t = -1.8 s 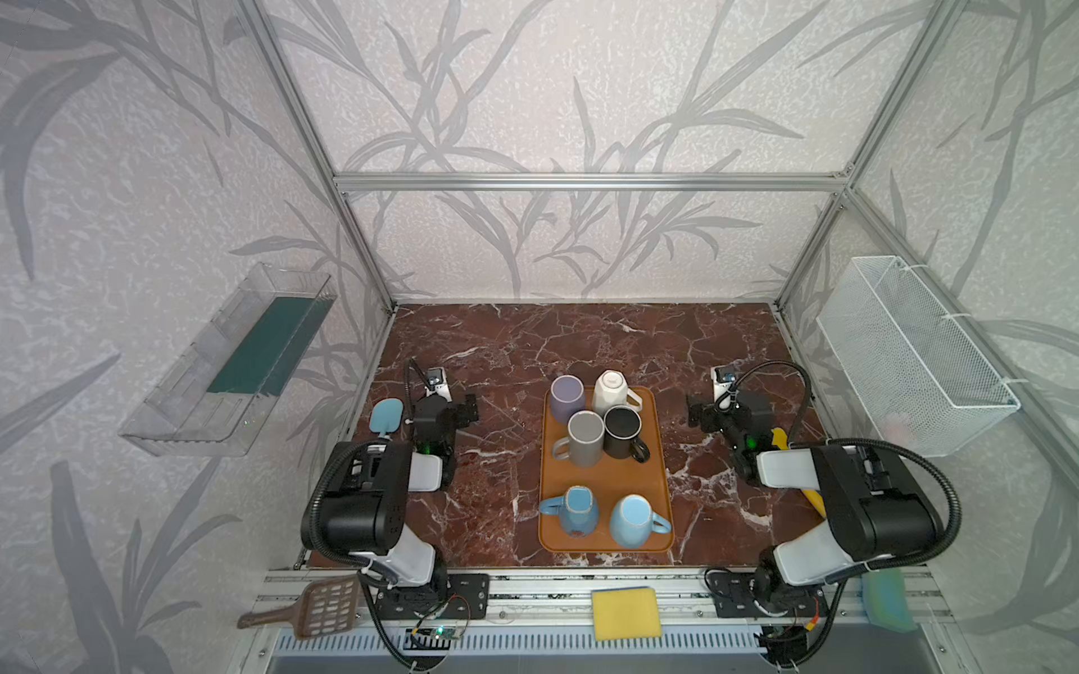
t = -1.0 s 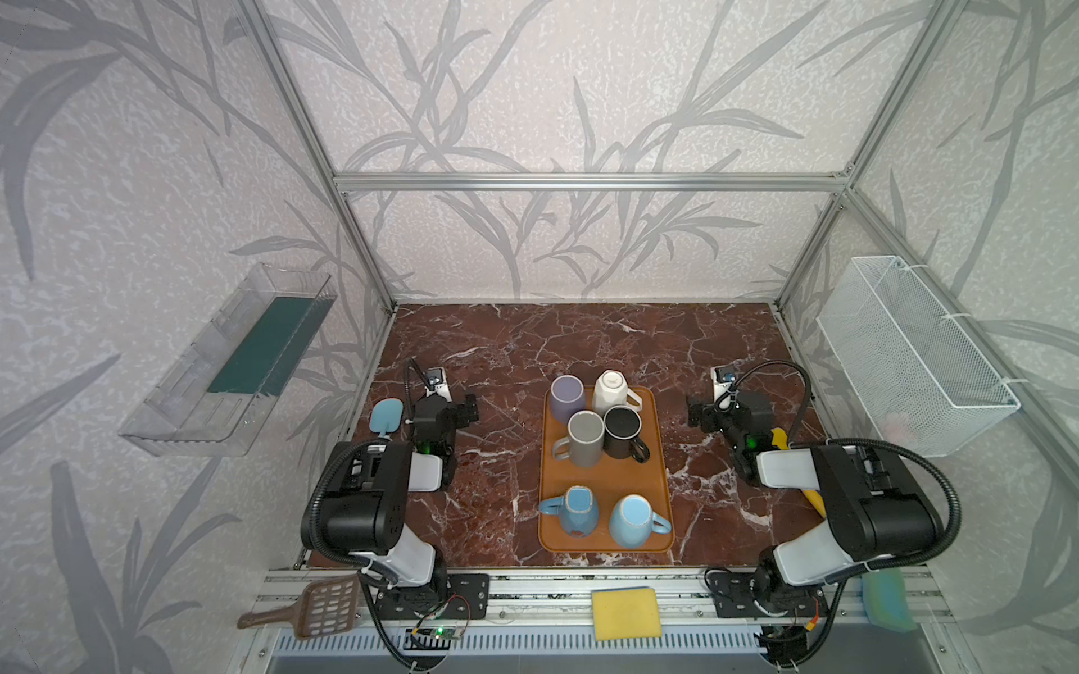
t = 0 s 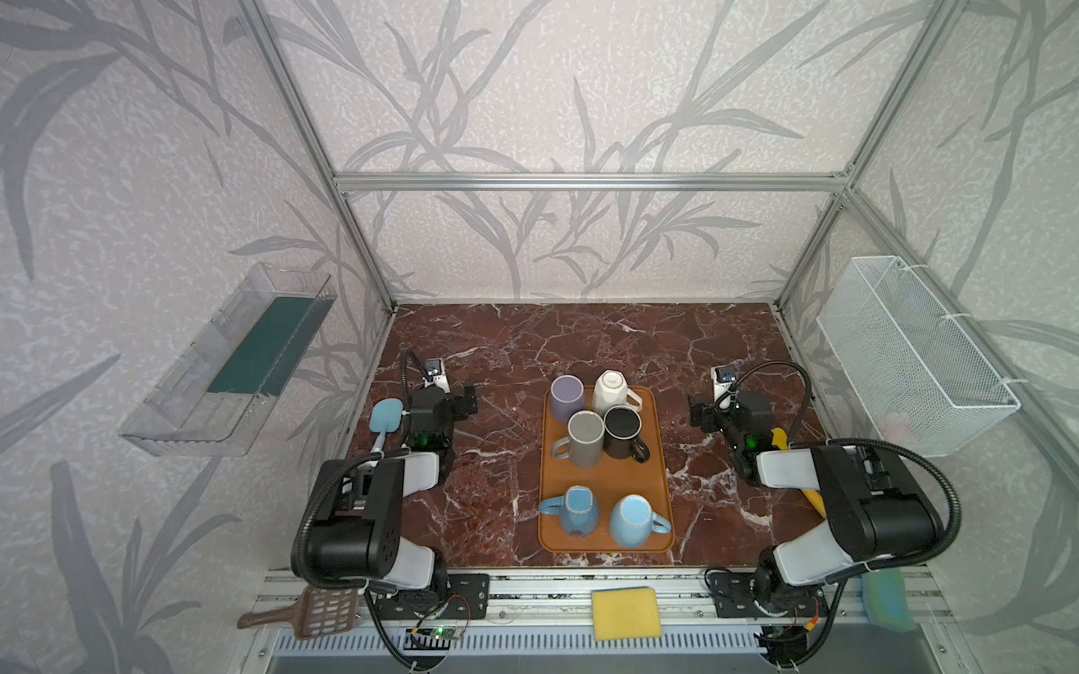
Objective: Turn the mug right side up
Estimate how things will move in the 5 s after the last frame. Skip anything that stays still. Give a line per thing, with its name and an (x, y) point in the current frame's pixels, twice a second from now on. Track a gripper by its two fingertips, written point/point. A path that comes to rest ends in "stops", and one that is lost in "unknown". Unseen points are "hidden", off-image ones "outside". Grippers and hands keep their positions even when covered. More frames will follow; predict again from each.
robot's left gripper: (424, 387)/(465, 382) (436, 346)/(479, 343) (469, 348)/(515, 352) (467, 361)/(514, 364) (468, 361)/(515, 365) stops
robot's right gripper: (690, 396)/(726, 391) (691, 385)/(731, 378) (654, 376)/(694, 356) (637, 417)/(670, 396) (629, 457)/(655, 439) (627, 458)/(650, 443) (628, 453)/(646, 441) (630, 450)/(643, 441) (632, 453)/(643, 446) (635, 451)/(641, 447) (638, 445)/(644, 441)

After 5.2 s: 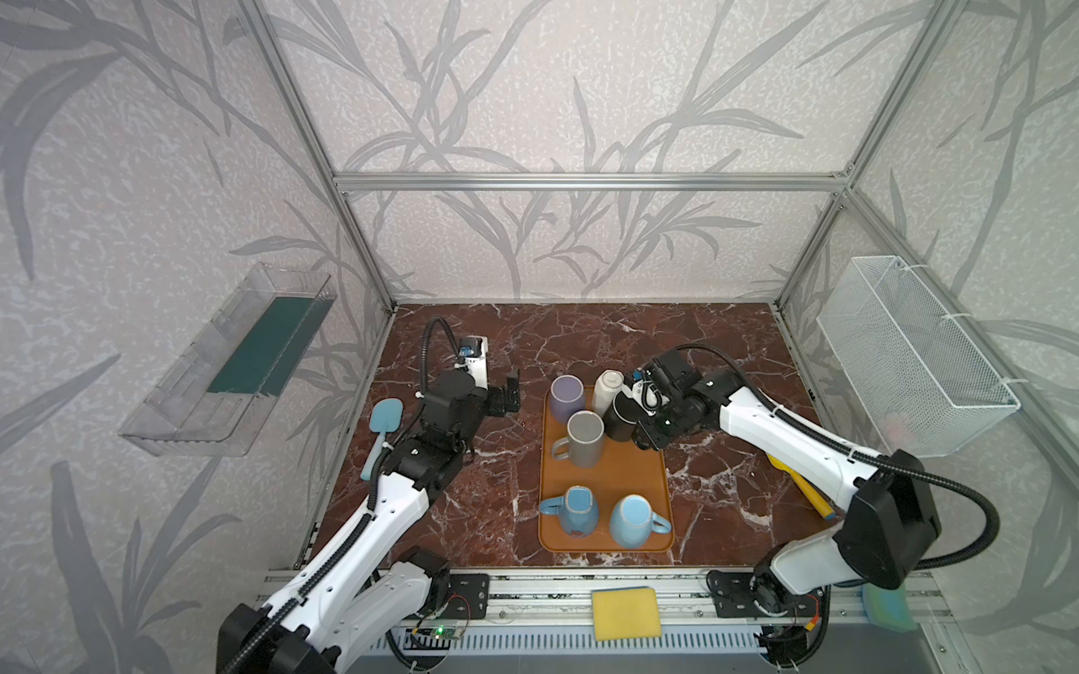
black mug: (625, 416) (622, 403) (614, 369) (600, 346) (584, 326) (576, 316) (568, 314) stops
robot's left gripper: (471, 366)/(517, 370) (475, 368)/(520, 372) (496, 366)/(538, 374) (529, 366)/(564, 375) (547, 349)/(566, 354) (557, 340)/(563, 345) (559, 341)/(563, 346) stops
robot's right gripper: (640, 438)/(646, 434) (637, 426)/(643, 423) (624, 397)/(630, 394) (603, 365)/(606, 362) (592, 351)/(594, 349) (588, 347)/(588, 345) (579, 343)/(578, 341) (574, 350)/(573, 348) stops

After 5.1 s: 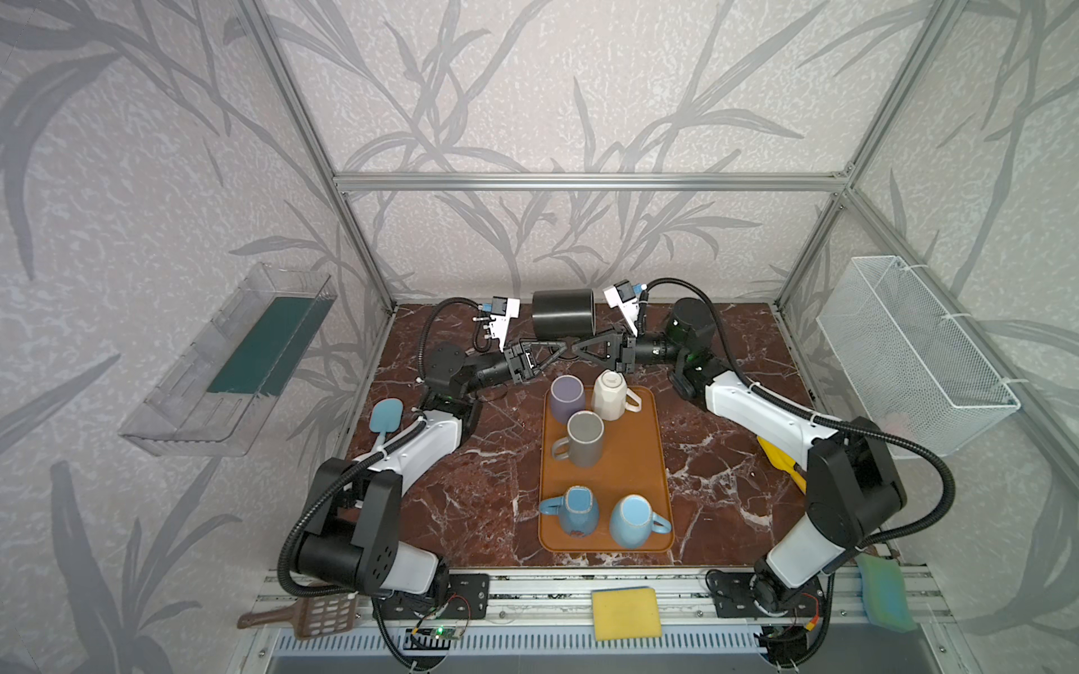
black mug: (563, 315) (565, 313) (564, 312) (562, 312) (553, 321) (533, 335) (515, 347) (508, 349) (500, 351) stops
robot's left gripper: (565, 343)/(566, 345) (566, 342)/(566, 343) (566, 343)/(566, 344) (564, 340)/(565, 341) (552, 351)/(555, 351) (530, 361)/(534, 359) (507, 369)/(513, 369) (496, 375)/(502, 375) (491, 370)/(497, 371) stops
robot's right gripper: (571, 350)/(570, 347) (571, 350)/(570, 347) (571, 352)/(571, 349) (566, 374)/(566, 364) (586, 376)/(587, 368) (608, 373)/(610, 365) (612, 380)/(615, 372) (613, 384)/(617, 376) stops

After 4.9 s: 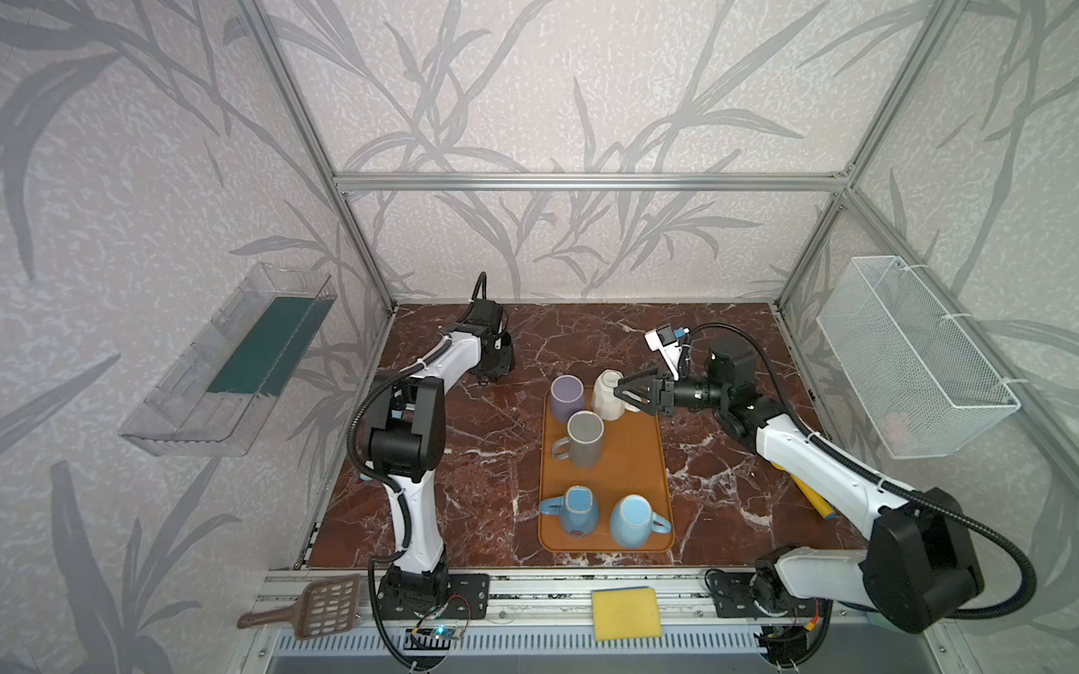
robot's left gripper: (490, 367)/(496, 368) (490, 367)/(496, 368) (485, 365)/(502, 366) (481, 359)/(506, 361) (485, 352)/(511, 353) (498, 376)/(525, 377) (506, 382)/(534, 383) stops
robot's right gripper: (615, 391)/(619, 383) (615, 392)/(619, 384) (615, 393)/(619, 385) (616, 397)/(621, 389) (618, 400)/(628, 391) (626, 398)/(640, 386) (632, 403)/(651, 388) (630, 405)/(650, 388) (631, 406)/(647, 387) (631, 408)/(644, 389) (628, 408)/(638, 390)

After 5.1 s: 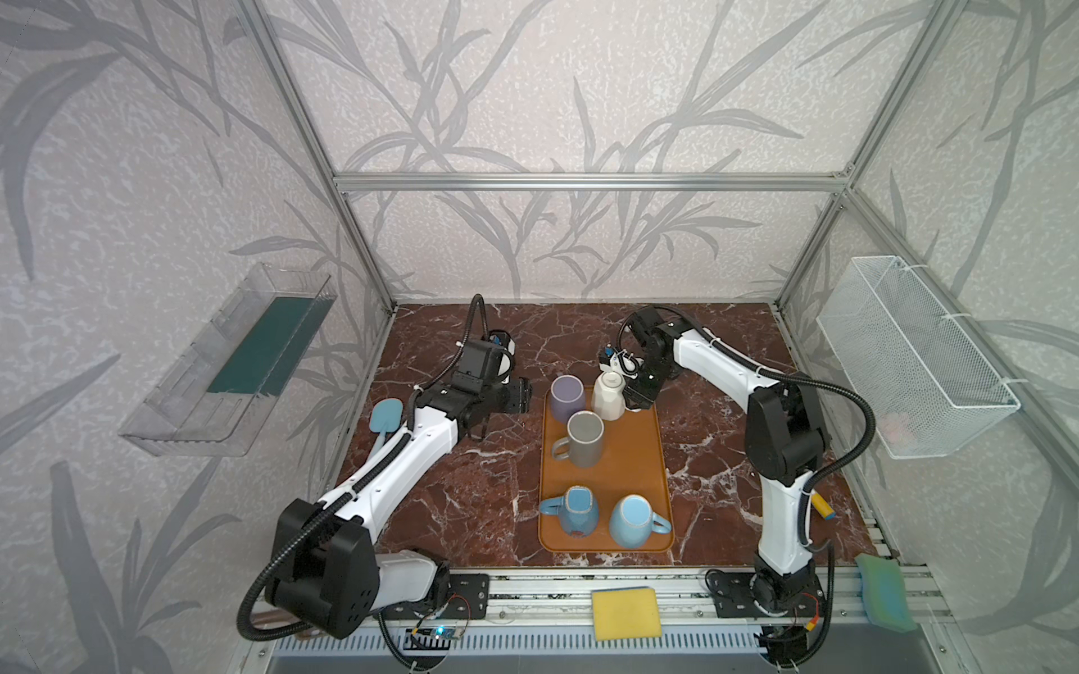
white mug: (612, 396) (611, 396) (610, 396) (608, 396) (605, 396) (608, 395) (615, 387) (615, 371) (615, 355) (613, 337) (608, 320)
robot's left gripper: (503, 389)/(531, 391) (503, 392)/(531, 393) (503, 391)/(531, 393) (503, 391)/(531, 393) (503, 391)/(531, 393) (502, 389)/(530, 391) (503, 388)/(530, 390) (504, 385)/(531, 387) (509, 382)/(536, 383) (524, 372)/(549, 373) (544, 366)/(565, 369)
robot's right gripper: (629, 407)/(638, 390) (626, 405)/(633, 392) (626, 405)/(630, 395) (627, 407)/(630, 399) (625, 406)/(627, 401) (627, 411)/(630, 406) (631, 406)/(634, 402) (632, 398)/(636, 394) (628, 377)/(631, 374) (615, 359)/(618, 357) (608, 345)/(609, 343)

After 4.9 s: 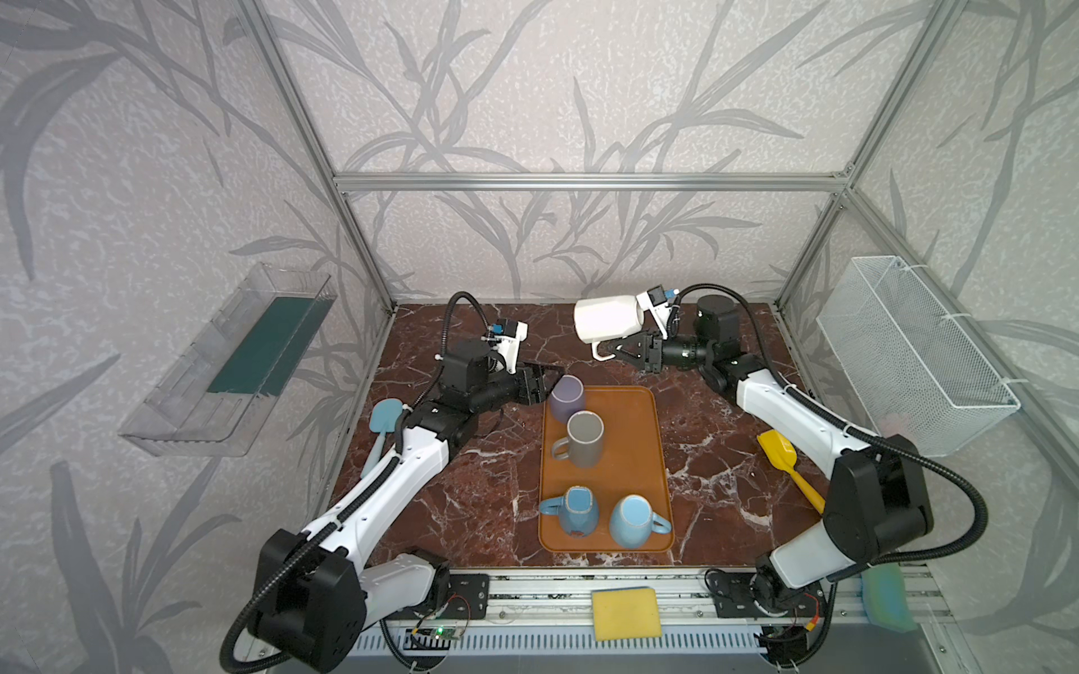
white mug: (609, 320) (600, 318) (591, 320) (582, 324) (580, 320) (579, 322) (578, 324) stops
robot's left gripper: (542, 368)/(564, 370) (556, 357)/(574, 362) (563, 354)/(578, 361) (570, 355)/(581, 362) (572, 355)/(581, 362) (572, 355)/(580, 361) (574, 359)/(576, 360) stops
robot's right gripper: (609, 346)/(610, 344) (598, 347)/(599, 345) (591, 350)/(591, 347) (585, 354)/(584, 351) (585, 351)/(583, 349) (583, 355)/(581, 352) (582, 360)/(581, 357) (581, 361)/(579, 357) (576, 364)/(574, 361) stops

